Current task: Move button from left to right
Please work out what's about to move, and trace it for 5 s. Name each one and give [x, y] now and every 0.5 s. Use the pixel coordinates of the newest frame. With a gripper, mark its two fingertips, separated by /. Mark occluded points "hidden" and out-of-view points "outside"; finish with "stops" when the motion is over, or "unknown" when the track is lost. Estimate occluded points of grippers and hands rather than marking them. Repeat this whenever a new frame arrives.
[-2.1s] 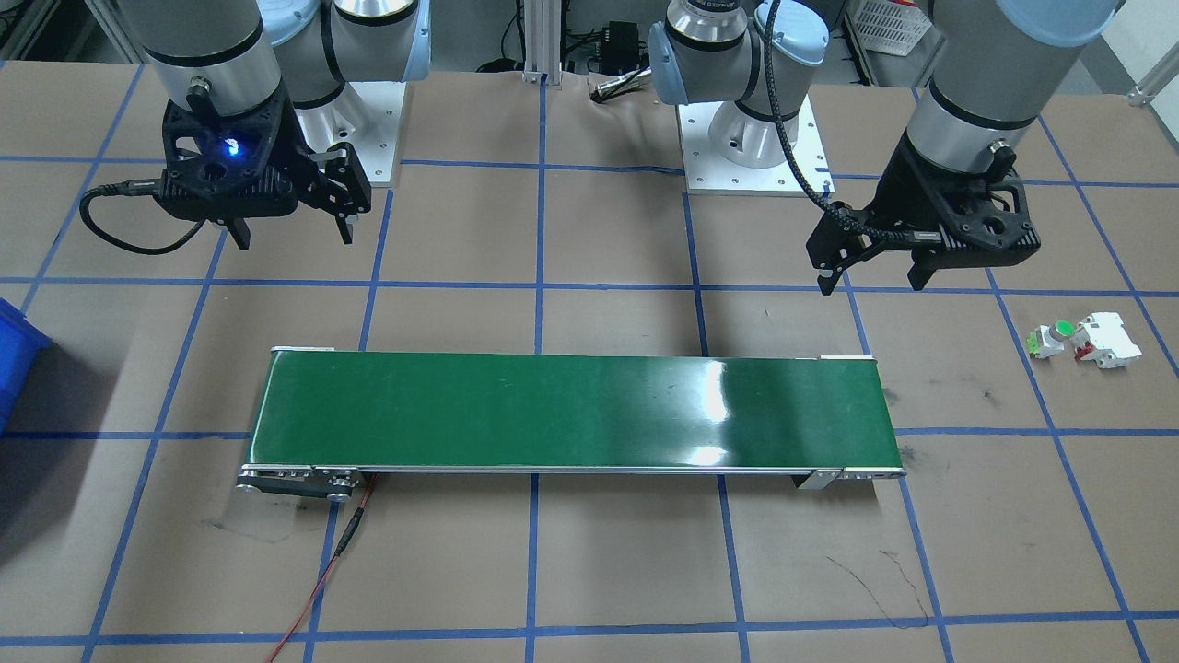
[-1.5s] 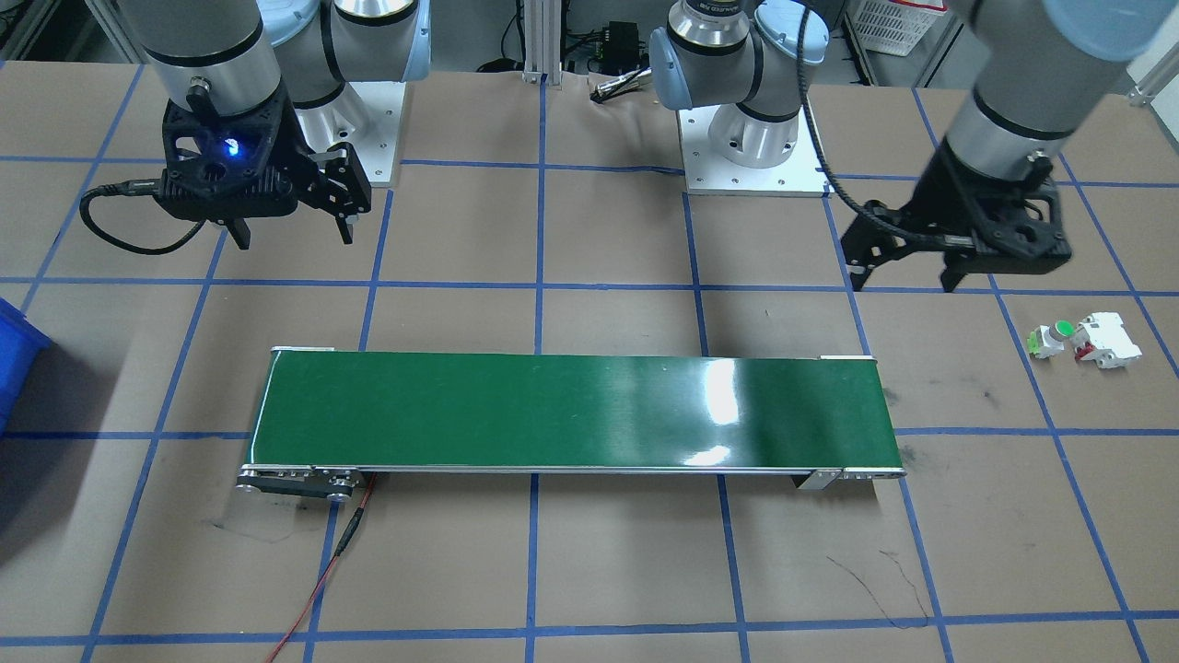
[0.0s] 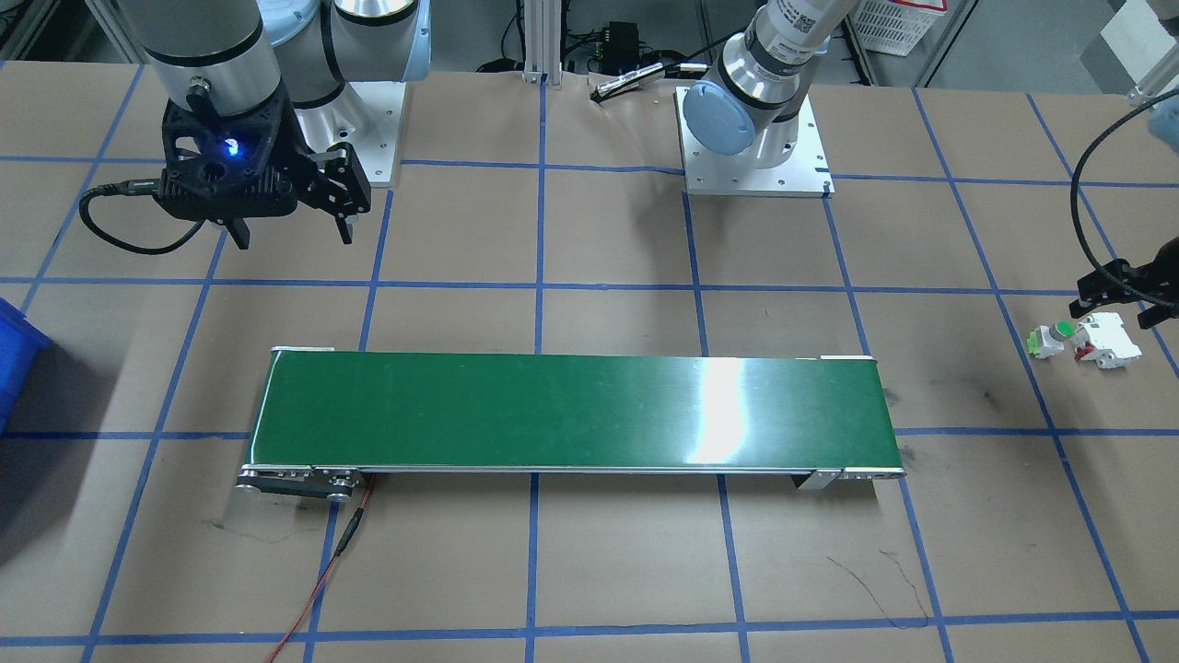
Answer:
green push button: [1050, 339] [1050, 339] [1050, 339] [1050, 339] [1050, 339] [1047, 342] [1052, 333] [1060, 321] [1016, 334] [954, 359] [922, 379]
right gripper: [1076, 315]/[1144, 326] [1067, 324]/[1130, 335] [1056, 328]/[1116, 340] [1042, 330]/[1100, 343] [1029, 331]/[1084, 346] [1032, 336]/[1078, 348] [1040, 327]/[1082, 339] [1047, 314]/[1088, 327] [1002, 325]/[1044, 336] [940, 350]/[981, 360] [909, 369]/[949, 382]

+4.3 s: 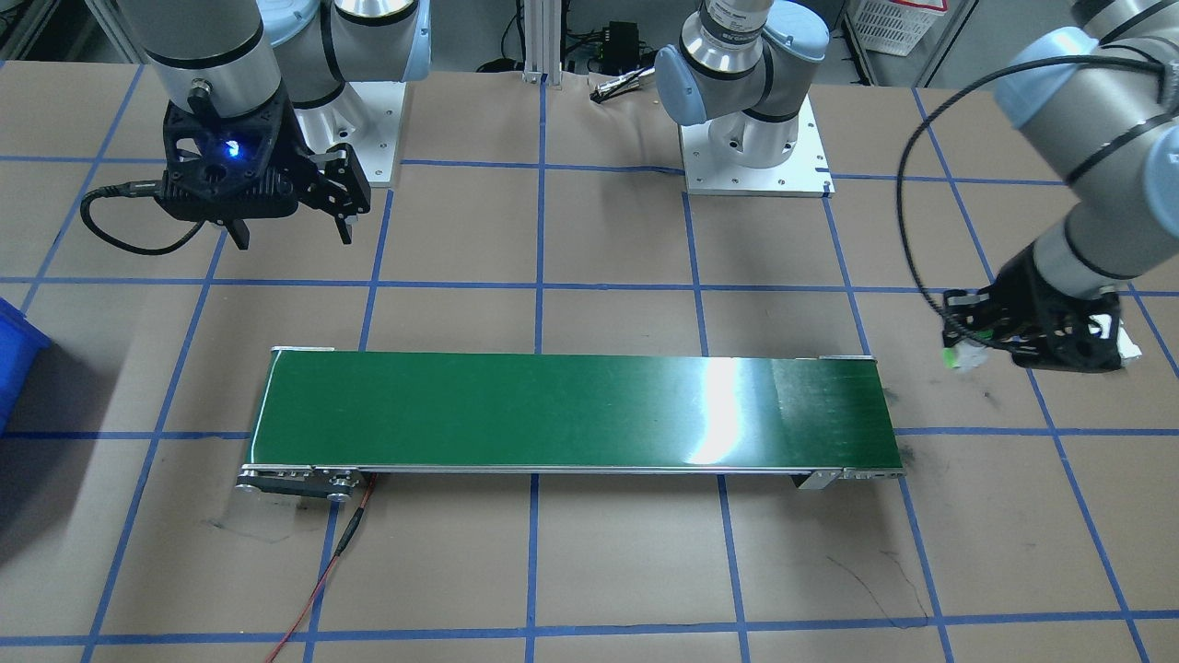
green push button: [965, 352] [933, 372] [902, 392] [871, 407] [844, 407] [815, 407] [762, 407] [710, 407] [659, 406] [607, 405] [553, 405]
left gripper: [243, 247]/[346, 241] [243, 247]/[346, 241] [243, 247]/[346, 241] [243, 246]/[346, 241] [244, 244]/[346, 238] [246, 243]/[347, 237] [263, 267]/[364, 260] [280, 291]/[380, 282] [328, 330]/[424, 323] [393, 379]/[482, 373] [429, 405]/[508, 396]
right gripper: [951, 343]/[993, 352] [920, 362]/[960, 374] [890, 382]/[928, 397] [861, 391]/[903, 409] [838, 376]/[897, 399] [817, 359]/[893, 386] [827, 333]/[910, 346] [838, 307]/[927, 305] [840, 298]/[933, 291] stops

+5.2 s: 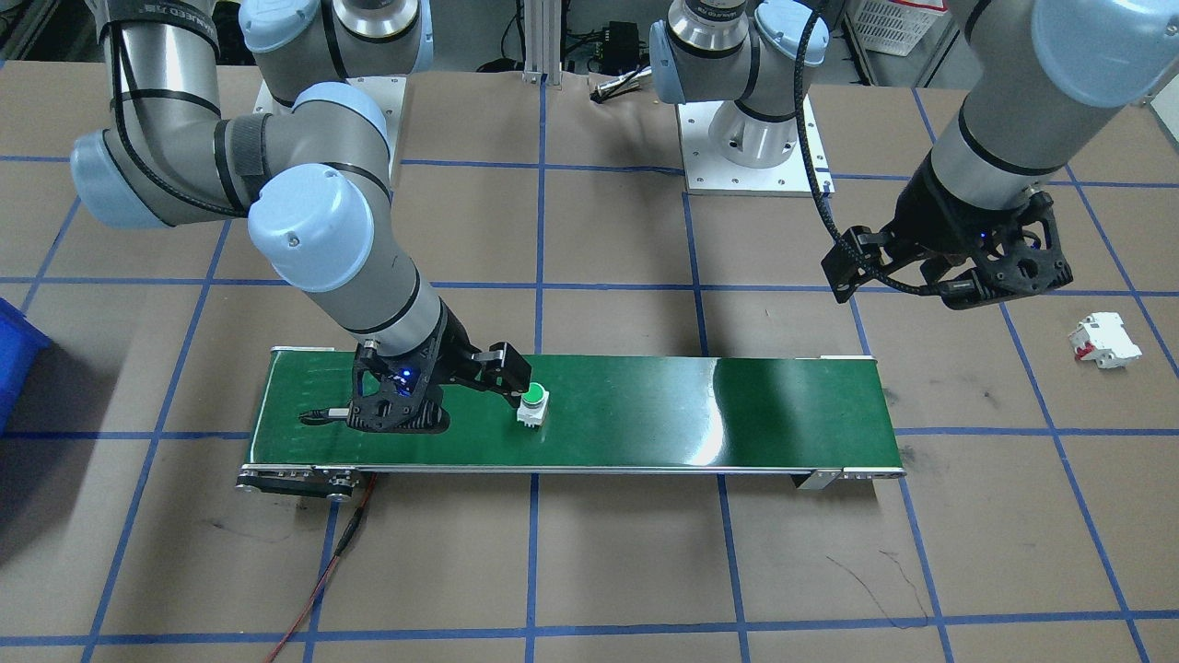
green push button: [532, 405] [490, 407] [447, 408] [378, 404] [245, 386] [111, 369] hidden hidden hidden hidden hidden
left gripper: [442, 414]/[518, 405] [427, 418]/[488, 407] [411, 421]/[458, 409] [362, 418]/[399, 406] [228, 397]/[267, 391] [95, 377]/[134, 375] outside outside outside outside outside

